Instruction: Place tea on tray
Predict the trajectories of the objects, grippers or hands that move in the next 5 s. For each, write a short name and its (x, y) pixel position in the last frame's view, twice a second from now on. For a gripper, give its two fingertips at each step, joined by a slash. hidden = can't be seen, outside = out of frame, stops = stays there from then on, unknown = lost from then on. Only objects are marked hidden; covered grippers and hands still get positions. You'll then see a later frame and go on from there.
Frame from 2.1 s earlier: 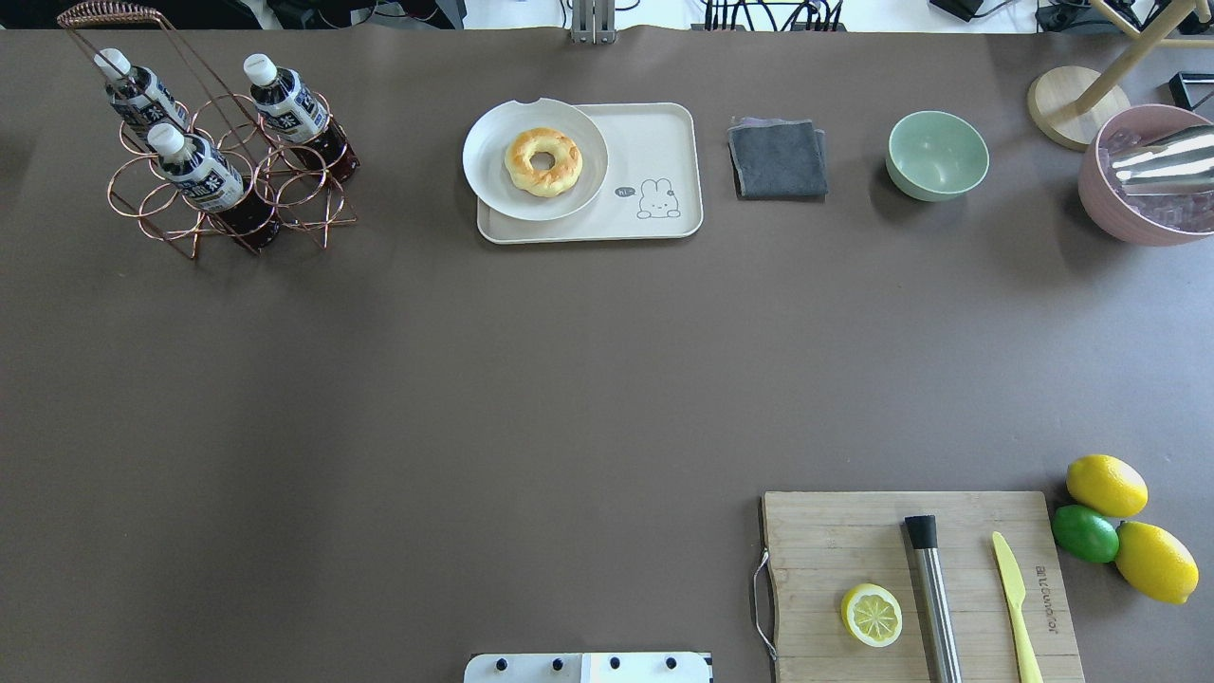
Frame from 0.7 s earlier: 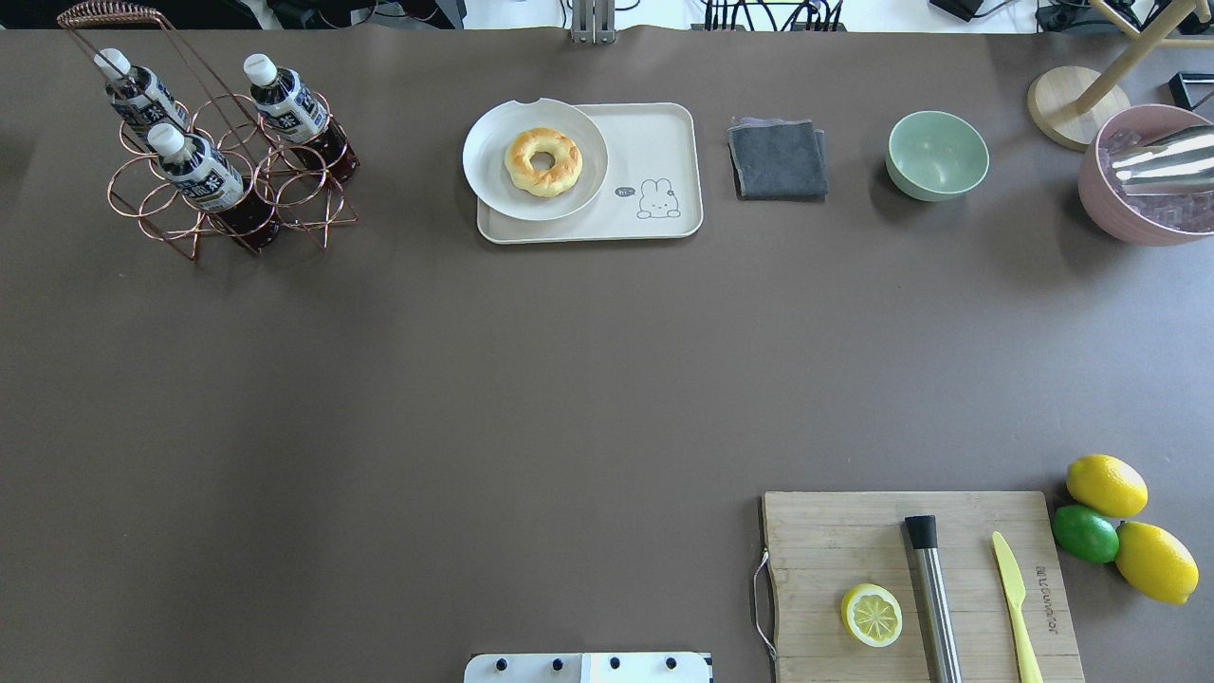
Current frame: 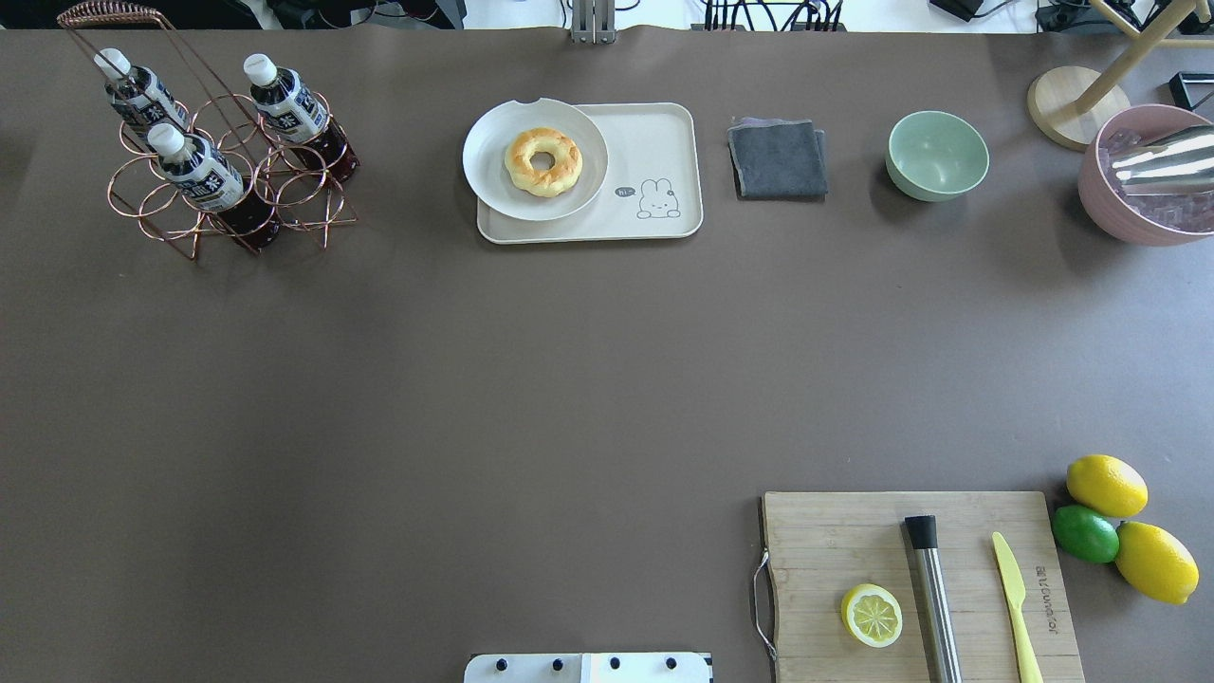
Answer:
dark tea bottle with white cap: (216, 190) (216, 190) (216, 190) (216, 190) (216, 190) (216, 190) (216, 190) (213, 185) (203, 171) (192, 157) (160, 132)
robot's left gripper: outside outside (22, 152)/(107, 153) (118, 130)/(198, 135) (141, 141)/(213, 146) (148, 149)/(212, 154) (147, 150)/(209, 154) (140, 146)/(197, 150) (144, 145)/(193, 148) (146, 132)/(173, 133) (76, 79)/(106, 78)

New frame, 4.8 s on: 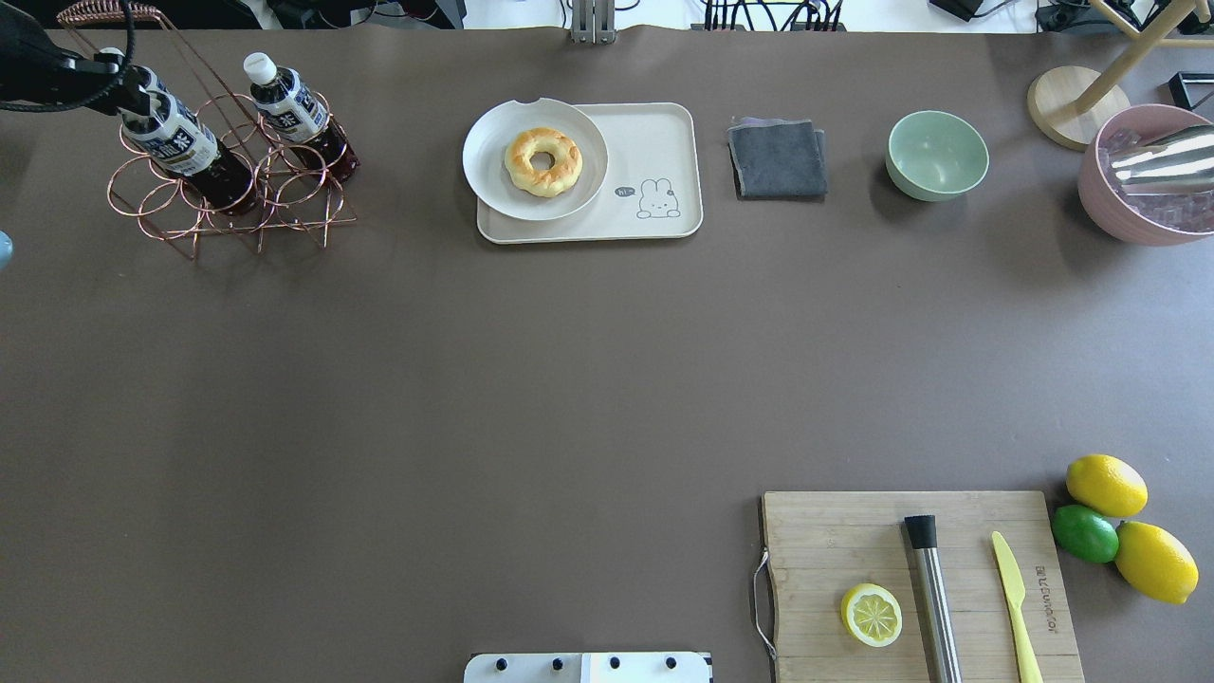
dark tea bottle with white cap: (186, 148) (124, 118) (170, 160) (340, 229) (495, 298) (564, 345) (586, 374) stops
robot's left gripper: (116, 103)/(144, 104) (8, 49)/(41, 46) (33, 94)/(71, 89) (260, 181)/(297, 174) (458, 254)/(493, 249) (543, 312)/(576, 308) (571, 345)/(601, 342) (569, 354)/(599, 351) (560, 353)/(612, 349) (487, 343)/(581, 339) (353, 301)/(447, 310)
robot's right gripper: outside outside outside outside (1160, 240)/outside (1088, 233)/(1160, 229) (1076, 235)/(1149, 232) (1075, 236)/(1147, 233) (1073, 237)/(1146, 234) (997, 220)/(1073, 229) (804, 253)/(891, 267)

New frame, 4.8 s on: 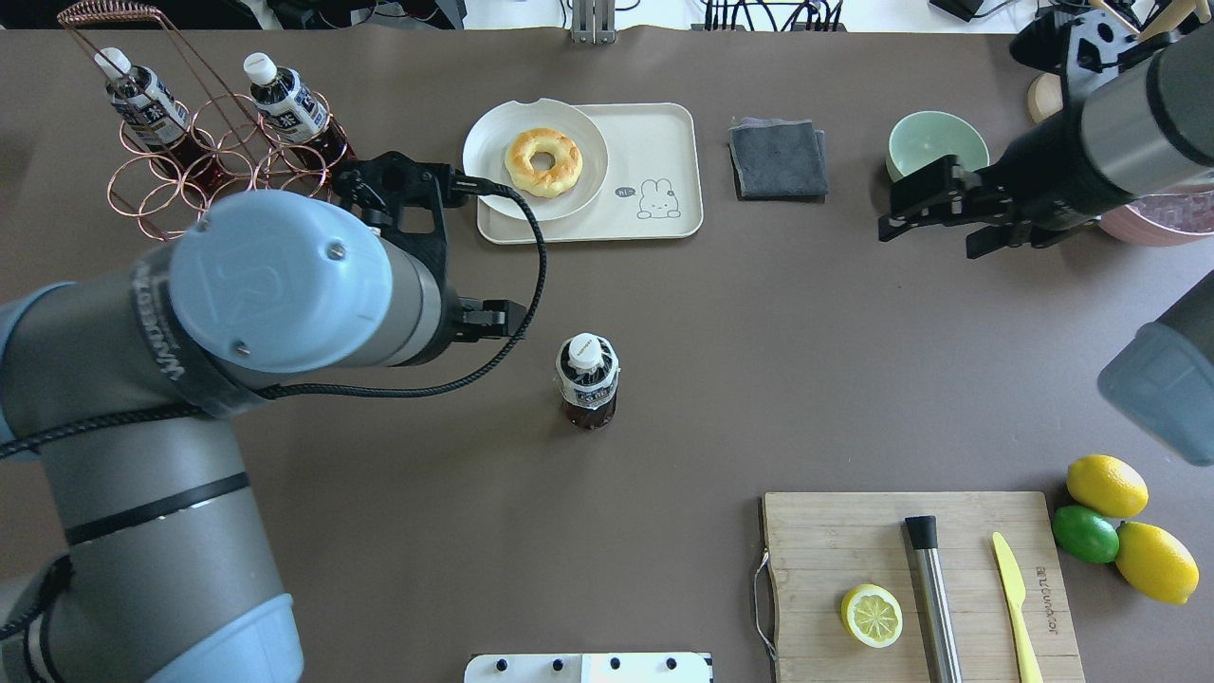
dark tea bottle with white cap: (588, 381) (588, 381) (588, 381) (588, 381) (588, 381) (588, 381) (588, 381) (586, 380) (602, 336) (632, 228) (646, 129)
robot's left gripper: (397, 319)/(492, 323) (276, 276)/(366, 292) (157, 269)/(241, 289) (96, 262)/(182, 281) (94, 261)/(180, 279) (95, 261)/(181, 279) (96, 261)/(182, 279) (98, 264)/(183, 281) (92, 262)/(178, 279) outside/(44, 266) outside
robot's right gripper: (880, 232)/(962, 248) (682, 293)/(779, 301) (557, 341)/(657, 345) (511, 362)/(598, 363) (536, 339)/(616, 336) (545, 343)/(600, 341) (547, 346)/(600, 344) (558, 348)/(594, 347) (568, 322)/(602, 321) (623, 178)/(656, 178) (624, 51)/(654, 51)

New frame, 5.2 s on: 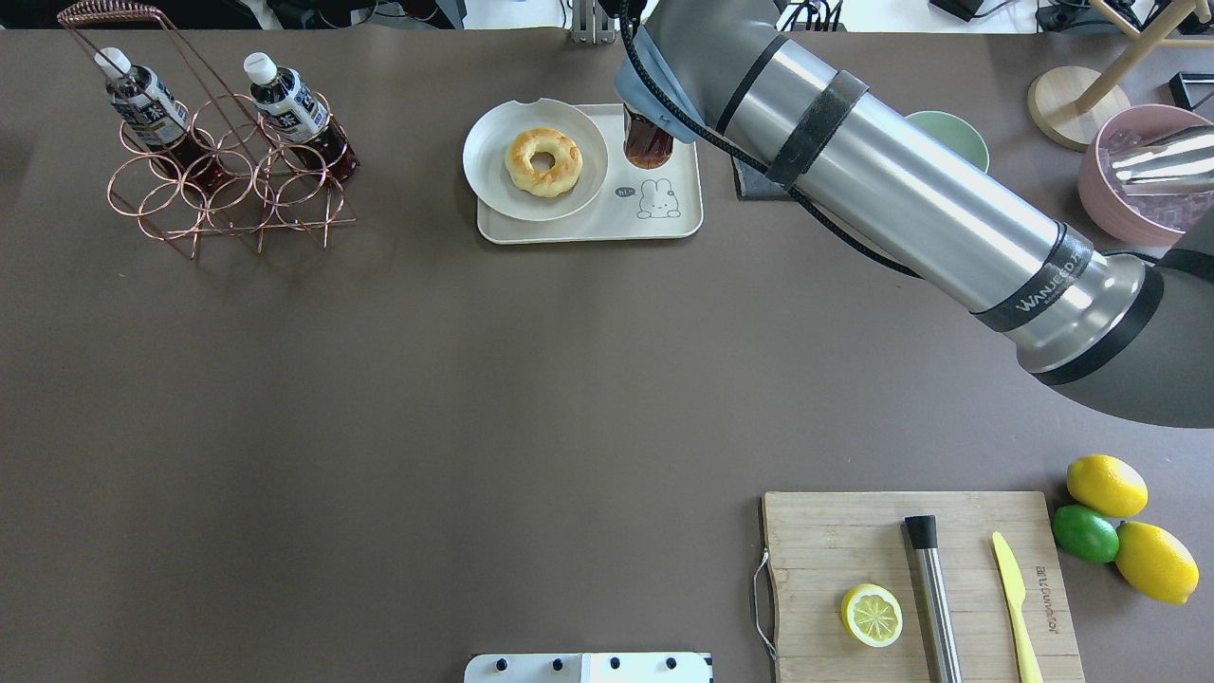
dark tea bottle with white cap: (651, 97) (659, 102) (658, 108) (656, 114) stops
robot's right gripper: (634, 38)/(663, 38) (644, 47)/(671, 46) (640, 57)/(667, 56) (640, 61)/(667, 60) (633, 59)/(675, 57) (644, 29)/(722, 30) (850, 86)/(935, 74) (1099, 203)/(1183, 175) outside outside outside

